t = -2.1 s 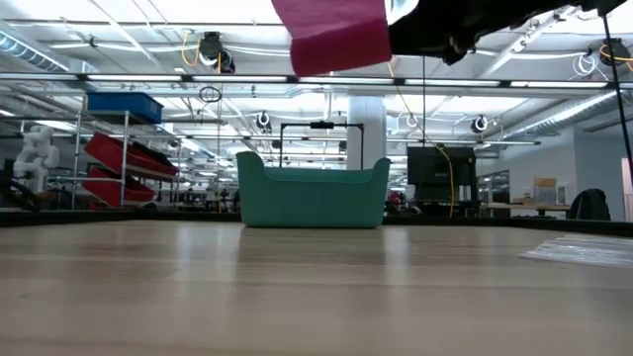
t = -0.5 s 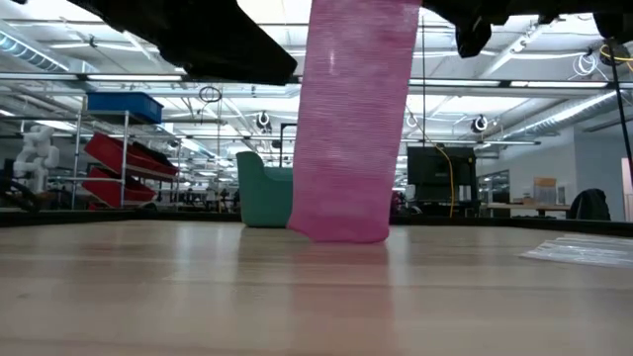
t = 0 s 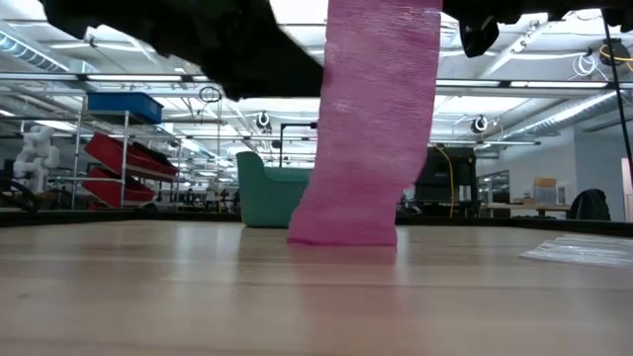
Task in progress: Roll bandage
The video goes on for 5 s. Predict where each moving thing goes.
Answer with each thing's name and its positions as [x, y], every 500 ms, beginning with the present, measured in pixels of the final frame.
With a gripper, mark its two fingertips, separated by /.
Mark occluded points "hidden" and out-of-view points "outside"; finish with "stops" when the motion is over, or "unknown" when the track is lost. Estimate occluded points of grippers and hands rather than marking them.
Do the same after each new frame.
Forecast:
pink bandage: [370, 107] [370, 113] [369, 109] [365, 106] [362, 104] [363, 86] [364, 73] [371, 52] [367, 40] [366, 45] [364, 48]
robot's left gripper: [323, 90]/[331, 79] [334, 91]/[340, 78] [327, 106]/[338, 98] [338, 106]/[346, 101] [347, 94]/[347, 94] [340, 88]/[340, 88] [343, 59]/[343, 59] outside outside outside outside
robot's right gripper: outside [401, 18]/[401, 18] [403, 16]/[403, 16] outside outside outside [404, 30]/[404, 30] [406, 42]/[406, 42] [400, 34]/[400, 34] [397, 38]/[397, 38] [395, 47]/[395, 47]

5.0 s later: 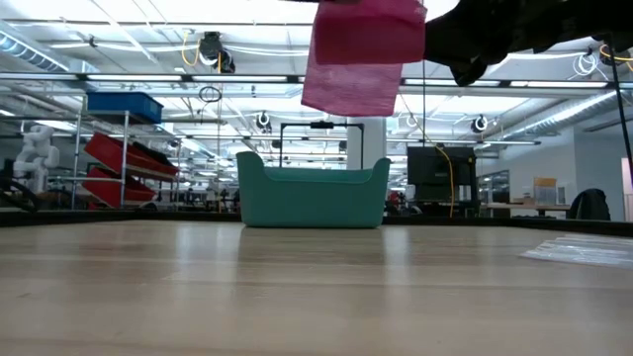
pink bandage: [364, 48] [365, 50] [364, 49] [369, 39] [371, 27] [374, 15] [379, 30] [376, 61] [363, 44] [362, 16] [354, 43]
robot's left gripper: outside outside outside [294, 37]/[309, 48] [321, 61]/[335, 60] [333, 72]/[334, 72] [327, 33]/[327, 33] outside outside outside outside
robot's right gripper: [395, 47]/[395, 47] [395, 51]/[395, 51] [395, 51]/[395, 51] [400, 31]/[400, 31] outside outside [418, 27]/[418, 27] [406, 84]/[406, 84] [390, 62]/[390, 62] [388, 28]/[388, 28] [388, 11]/[388, 11]

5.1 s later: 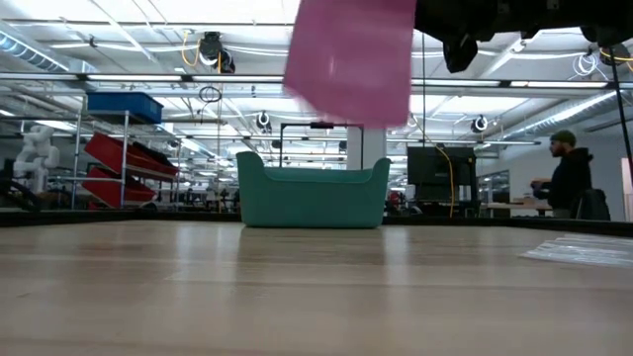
pink bandage: [352, 51] [354, 59] [381, 44] [383, 47] [374, 42] [380, 41] [384, 41] [388, 39] [392, 38] [392, 27] [391, 24]
robot's left gripper: outside [305, 9]/outside [323, 63]/[340, 44] [344, 91]/[352, 87] [327, 76]/[327, 77] [343, 63]/[343, 63] [353, 77]/[353, 77] [346, 84]/[346, 84] [352, 67]/[352, 67] [352, 31]/[352, 31] outside
robot's right gripper: [388, 11]/[388, 11] [392, 8]/[392, 8] outside outside outside outside outside outside outside [425, 20]/[425, 20] [423, 30]/[423, 30]

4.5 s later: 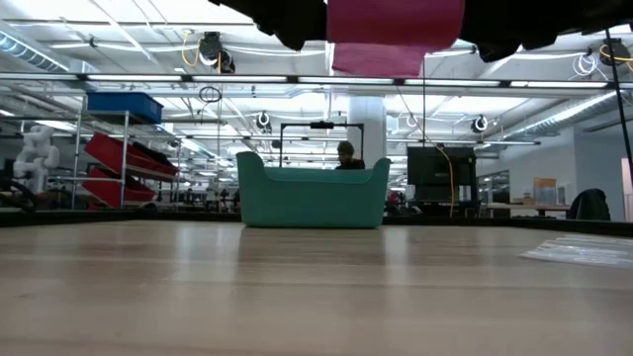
pink bandage: [392, 27] [391, 24] [390, 21] [388, 20] [387, 24] [380, 32] [362, 44] [356, 123] [344, 207] [350, 204] [364, 208]
robot's left gripper: [352, 31]/[352, 31] outside outside outside outside outside outside/[330, 5] [311, 15]/[316, 24] [319, 28]/[326, 33] [325, 28]/[331, 32] [360, 119]/[368, 128]
robot's right gripper: [425, 20]/[425, 20] [423, 30]/[423, 30] [418, 26]/[418, 26] [418, 27]/[418, 27] [417, 26]/[417, 26] [409, 35]/[409, 35] [388, 55]/[387, 57] [383, 151]/[384, 152] [376, 212]/[378, 217] [395, 205]/[404, 232] [399, 205]/[405, 228]

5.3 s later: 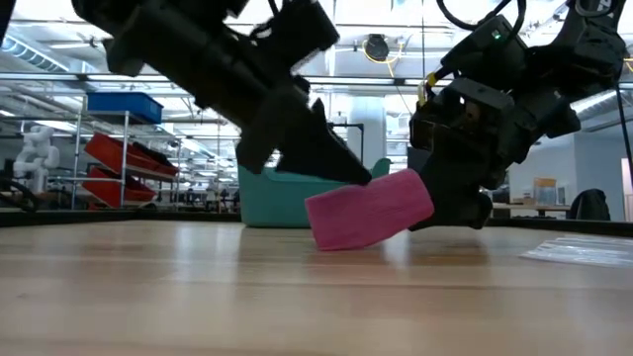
pink bandage: [369, 211] [375, 214] [378, 216] [382, 219] [386, 222] [386, 222] [377, 218] stops
robot's left gripper: [362, 163]/[370, 176] [363, 207]/[370, 227] [368, 213]/[373, 225] [371, 201]/[377, 210] [371, 204]/[382, 205] [372, 198]/[384, 202] [373, 162]/[383, 165] [358, 186]/[370, 195] [380, 166]/[392, 169] [371, 179]/[382, 184] [371, 210]/[380, 220]
robot's right gripper: [404, 207]/[406, 227] [409, 208]/[408, 226] [425, 186]/[418, 205] [440, 148]/[433, 164] [415, 126]/[405, 146] [395, 188]/[390, 196] [380, 208]/[380, 209] stops

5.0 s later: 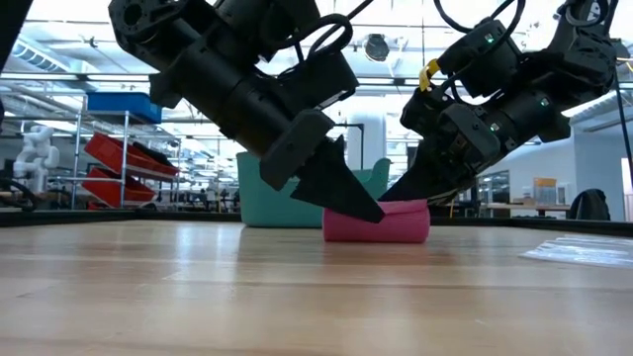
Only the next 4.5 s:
robot's left gripper: [371, 210]/[380, 220] [370, 211]/[380, 220] [371, 209]/[382, 218] [372, 208]/[383, 217] [405, 142]/[417, 140] [356, 39]/[367, 35] [351, 27]/[365, 21] [338, 78]/[340, 76] [342, 77]/[339, 68] [337, 105]/[340, 104]
robot's right gripper: [379, 210]/[379, 210] [382, 195]/[382, 195] [395, 181]/[395, 181] [402, 199]/[402, 199] [395, 186]/[395, 186] [432, 130]/[427, 139] [538, 207]/[540, 211] [631, 224]/outside [599, 229]/[601, 229] [596, 204]/[598, 201]

